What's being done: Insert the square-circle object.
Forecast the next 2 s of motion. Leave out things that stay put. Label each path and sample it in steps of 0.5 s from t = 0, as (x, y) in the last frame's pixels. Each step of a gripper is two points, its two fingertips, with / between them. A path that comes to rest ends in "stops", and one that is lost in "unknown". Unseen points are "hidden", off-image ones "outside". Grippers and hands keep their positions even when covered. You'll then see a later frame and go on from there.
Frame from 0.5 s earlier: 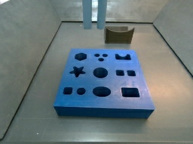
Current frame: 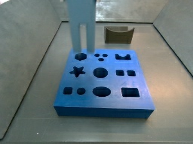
light blue square-circle peg: (82, 19) (69, 50) (66, 60) (68, 66) (69, 71)
robot gripper: (68, 9)/(96, 10) (51, 42)/(85, 44) (47, 53)/(82, 55) (50, 58)/(82, 61) (53, 64)/(83, 67)

